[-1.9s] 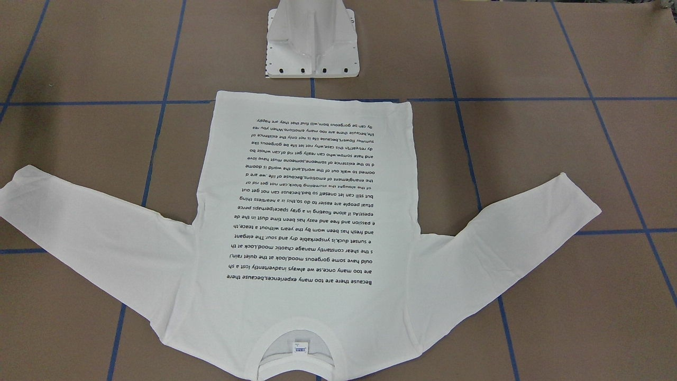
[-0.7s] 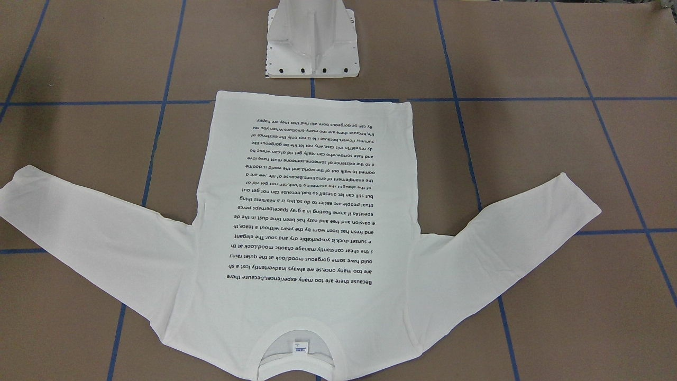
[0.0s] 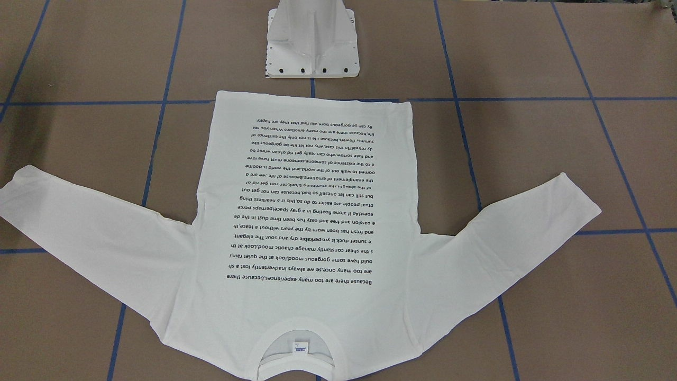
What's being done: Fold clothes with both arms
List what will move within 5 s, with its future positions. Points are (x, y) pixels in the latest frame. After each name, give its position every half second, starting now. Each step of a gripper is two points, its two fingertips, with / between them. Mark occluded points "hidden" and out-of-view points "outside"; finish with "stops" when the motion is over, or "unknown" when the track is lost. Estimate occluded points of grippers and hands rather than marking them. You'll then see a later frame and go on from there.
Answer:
white printed long-sleeve shirt: (303, 241) (303, 241) (303, 241) (303, 241) (303, 241) (303, 241) (307, 242) (315, 243) (326, 243) (334, 242) (335, 242)
robot's right gripper: outside outside (4, 199)/outside (5, 200)/outside (2, 202)/outside outside (35, 189)/(35, 189) (159, 191)/(158, 191) (285, 191)/(284, 191) (371, 183)/(370, 183) (393, 188)/(392, 188)

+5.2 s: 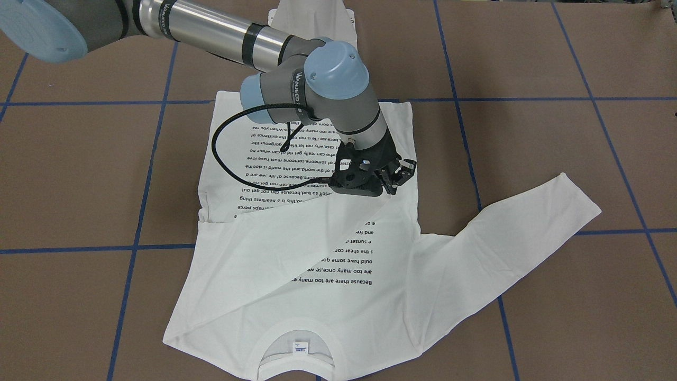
robot's left gripper: outside outside outside/(671, 136) (669, 176)/(635, 169) (634, 196)/(604, 191) (617, 211)/(589, 207) (607, 210)/(582, 207) (603, 209)/(580, 207) (601, 209)/(580, 207) (598, 209)/(584, 207) (586, 209)/(586, 209)
robot's right gripper: (394, 191)/(393, 191) (401, 195)/(395, 194) (410, 199)/(401, 197) (354, 200)/(332, 196) (270, 207)/(250, 203) (240, 203)/(221, 199) stops

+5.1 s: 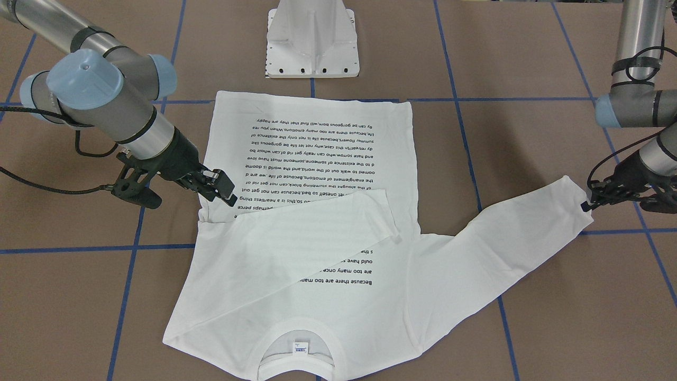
white printed long-sleeve shirt: (335, 242) (324, 241) (312, 240) (301, 239) stops
robot's left gripper: (583, 209)/(583, 209) (527, 196)/(526, 196) (363, 191)/(362, 191) (234, 187)/(234, 187) (216, 183)/(215, 182) (209, 187)/(204, 187) (259, 165)/(231, 161) (323, 144)/(296, 137) (341, 142)/(313, 135) stops
robot's right gripper: (234, 203)/(215, 199) (214, 209)/(184, 202) (141, 214)/(109, 209) (102, 211)/(70, 208) (94, 212)/(63, 207) (96, 212)/(64, 207) (138, 191)/(109, 185) (216, 139)/(191, 130) (237, 106)/(217, 95) stops

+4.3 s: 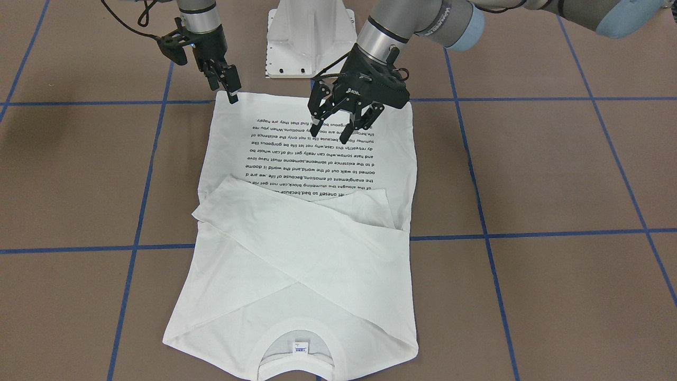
robot's left gripper: (341, 142)/(314, 135) (341, 141)/(313, 133) (341, 141)/(313, 133) (341, 141)/(314, 133) (344, 140)/(317, 133) (376, 117)/(351, 112) (394, 96)/(372, 97) (399, 89)/(379, 95) (401, 92)/(383, 98) (404, 94)/(388, 99) (402, 95)/(388, 100)
robot's right gripper: (234, 103)/(217, 91) (232, 107)/(215, 93) (232, 102)/(216, 89) (229, 100)/(220, 92) (222, 92)/(222, 92) (210, 85)/(209, 85) stops

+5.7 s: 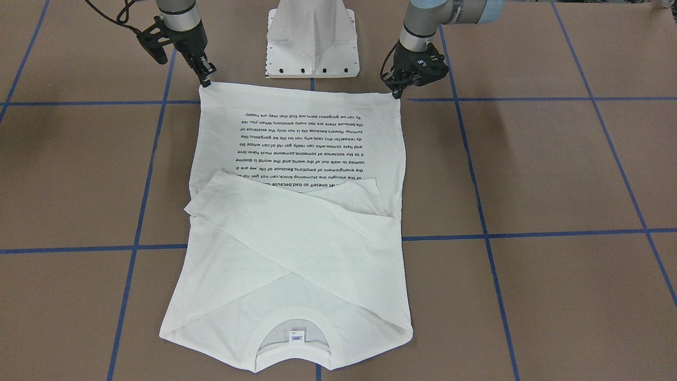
white printed long-sleeve shirt: (293, 232) (296, 225) (299, 218) (300, 216) (300, 217) (300, 220) (301, 252) (302, 255) (303, 259) (305, 261) (307, 264)
robot's left gripper: (397, 97)/(393, 99) (393, 93)/(392, 93) (382, 66)/(382, 66) (377, 53)/(377, 53) (381, 59)/(380, 59) (385, 99)/(384, 99) (404, 161)/(404, 161) (419, 222)/(419, 222) (422, 264)/(422, 264) (424, 275)/(424, 275) (427, 279)/(427, 279)
robot's right gripper: (207, 86)/(207, 86) (207, 85)/(207, 85) (208, 80)/(208, 80) (211, 74)/(210, 74) (204, 79)/(204, 78) (181, 123)/(180, 123) (163, 205)/(163, 205) (171, 272)/(171, 271) (175, 298)/(174, 297) (179, 304)/(179, 303) (183, 305)/(182, 305)

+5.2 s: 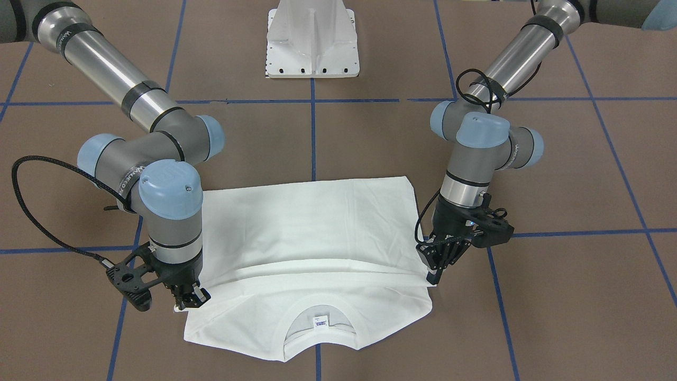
white printed long-sleeve shirt: (308, 266) (308, 266) (308, 266) (308, 267) (308, 267) (308, 267) (299, 254) (278, 216) (259, 169) (258, 163) (257, 157)
robot's left gripper: (432, 282)/(432, 282) (445, 280)/(438, 281) (453, 272)/(440, 274) (450, 266)/(436, 268) (449, 266)/(435, 267) (450, 265)/(436, 267) (449, 264)/(435, 265) (426, 235)/(411, 234) (401, 189)/(387, 186) (382, 160)/(365, 160) (372, 145)/(352, 148)
robot's right gripper: (184, 306)/(183, 305) (188, 309)/(181, 303) (205, 295)/(176, 269) (203, 230)/(180, 207) (203, 211)/(184, 189) (201, 206)/(193, 196) (201, 189)/(200, 188) (208, 112)/(207, 112) (224, 50)/(223, 50) (228, 40)/(207, 26) (222, 106)/(199, 86)

